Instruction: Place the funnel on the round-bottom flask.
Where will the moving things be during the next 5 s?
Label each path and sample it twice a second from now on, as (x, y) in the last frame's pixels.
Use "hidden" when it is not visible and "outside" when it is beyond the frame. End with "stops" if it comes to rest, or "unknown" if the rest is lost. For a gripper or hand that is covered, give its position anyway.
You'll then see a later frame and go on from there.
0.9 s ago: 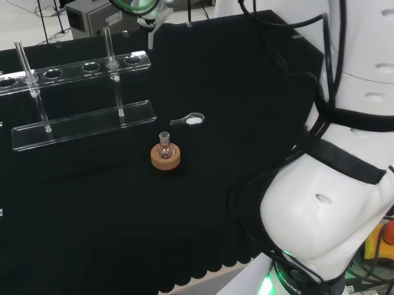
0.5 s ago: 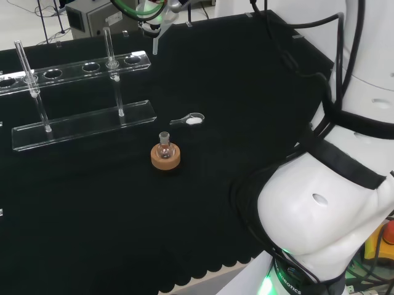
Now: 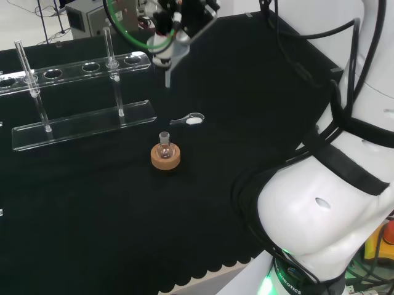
translucent plastic funnel: (171, 60) (168, 80) (166, 100) (161, 107) (163, 107) (163, 109) (163, 110) (164, 113) (164, 115) (164, 116) (163, 119)
robot's hand: (164, 51) (165, 77) (158, 94) (154, 101) (156, 100) (156, 103) (157, 104) (157, 107) (159, 110) (158, 112) (160, 113)

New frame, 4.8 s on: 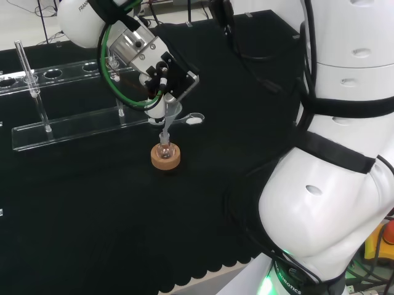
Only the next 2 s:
translucent plastic funnel: (164, 117) (160, 121) stops
robot's hand: (159, 113) (157, 112) (155, 111) (159, 95) (180, 81)

